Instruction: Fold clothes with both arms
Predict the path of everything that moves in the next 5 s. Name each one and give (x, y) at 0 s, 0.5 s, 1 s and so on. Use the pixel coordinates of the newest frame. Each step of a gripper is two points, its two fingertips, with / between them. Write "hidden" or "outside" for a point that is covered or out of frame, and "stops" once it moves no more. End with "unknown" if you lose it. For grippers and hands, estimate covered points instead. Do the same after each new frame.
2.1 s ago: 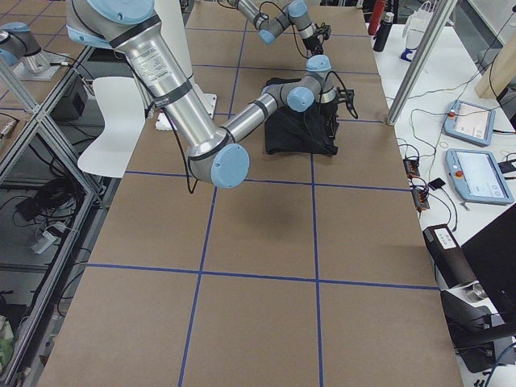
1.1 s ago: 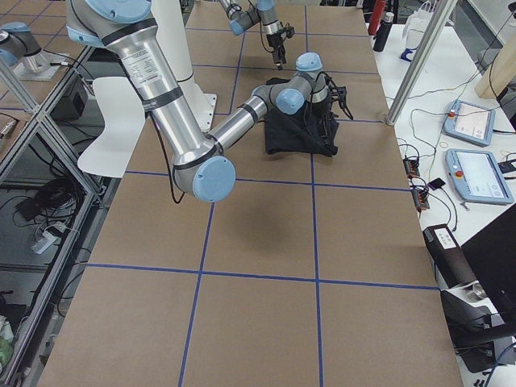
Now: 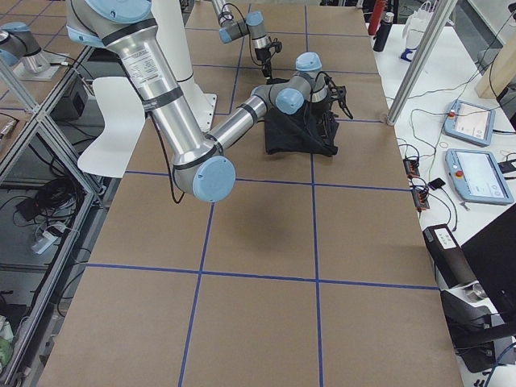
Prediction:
black folded shirt: (300, 118) (301, 116) (304, 111) (310, 103) (317, 100) (323, 97) (329, 95) stops
robot's left gripper: (271, 82)/(270, 84) (269, 83)/(269, 83) (285, 73)/(285, 73) (318, 65)/(318, 66) (346, 63)/(346, 63) (347, 48)/(343, 55) (341, 42)/(335, 51) stops
robot's right gripper: (325, 122)/(325, 138) (325, 122)/(325, 138) (325, 122)/(324, 138) (323, 122)/(323, 138) (322, 120)/(321, 136) (322, 113)/(321, 128) (331, 101)/(327, 115) (331, 105)/(328, 117) (329, 112)/(327, 122) stops

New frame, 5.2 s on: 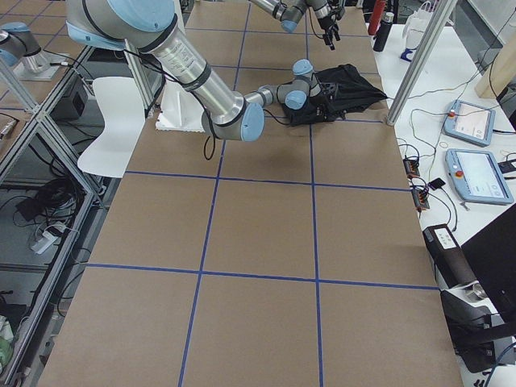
black folded shirt: (329, 95) (329, 95) (329, 95) (327, 96) (320, 103) (312, 109) stops
robot's right gripper: (328, 114)/(326, 121) (328, 115)/(327, 121) (327, 117)/(327, 121) (327, 117)/(327, 117) (307, 117)/(307, 117) (290, 124)/(290, 124) (290, 125)/(290, 126) (296, 105)/(295, 115) (301, 97)/(298, 108) (296, 104)/(295, 110) (295, 107)/(295, 108)

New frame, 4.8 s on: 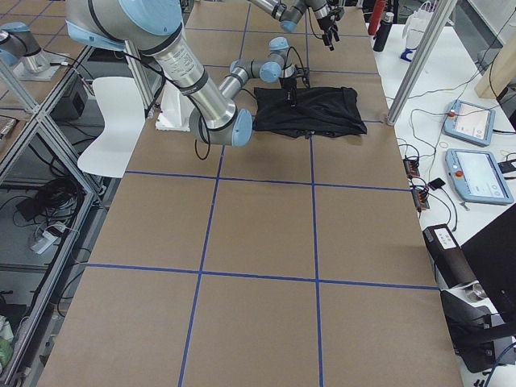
robot's right gripper: (296, 105)/(295, 109) (295, 107)/(295, 107) (297, 110)/(297, 110) (292, 131)/(292, 131) (292, 136)/(292, 137) (292, 120)/(291, 129) (270, 110)/(267, 123) (257, 115)/(254, 123) (258, 118)/(258, 122) (263, 117)/(263, 121) (265, 117)/(265, 121)

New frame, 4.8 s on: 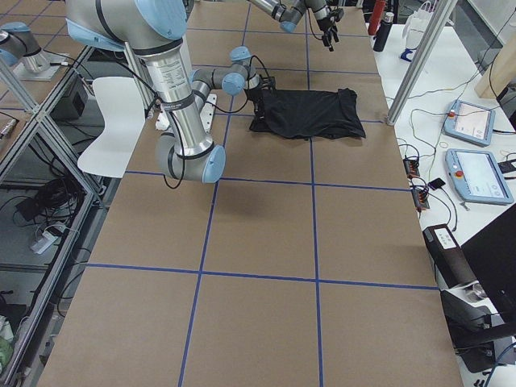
robot's right gripper: (264, 117)/(264, 121) (265, 118)/(265, 122) (264, 119)/(263, 123) (264, 119)/(263, 124) (264, 121)/(263, 121) (262, 123)/(262, 123) (260, 133)/(260, 133) (259, 131)/(259, 133) (278, 113)/(277, 124) (311, 111)/(310, 124) (337, 119)/(336, 132)

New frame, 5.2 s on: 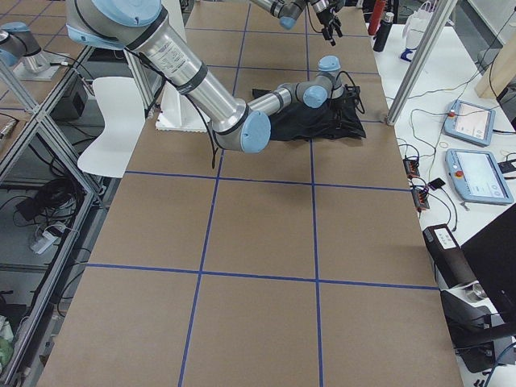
robot's left gripper: (340, 38)/(334, 47) (341, 38)/(334, 46) (341, 38)/(334, 46) (341, 38)/(334, 46) (341, 38)/(335, 46) (341, 38)/(334, 46) (341, 38)/(334, 46) (340, 39)/(334, 47) (325, 50)/(320, 55) (283, 63)/(280, 65) (256, 81)/(256, 83)
robot's right gripper: (340, 118)/(339, 131) (343, 121)/(342, 129) (342, 119)/(342, 126) (339, 122)/(338, 127) (339, 125)/(338, 126) (340, 132)/(340, 132) (339, 143)/(339, 143) (343, 128)/(343, 136) (322, 117)/(321, 133) (280, 116)/(278, 133) (264, 112)/(261, 129)

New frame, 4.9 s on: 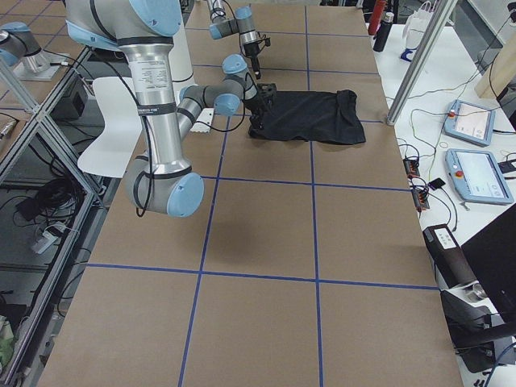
robot's left gripper: (259, 78)/(258, 81) (253, 86)/(254, 88) (253, 92)/(255, 93) stops
robot's right gripper: (265, 113)/(262, 129) (263, 111)/(261, 128) (263, 111)/(261, 128) (263, 111)/(261, 128) (263, 113)/(259, 129) (260, 111)/(252, 126) (260, 114)/(252, 128) (266, 114)/(257, 127) (268, 118)/(259, 131) (270, 118)/(262, 130) (270, 119)/(264, 126)

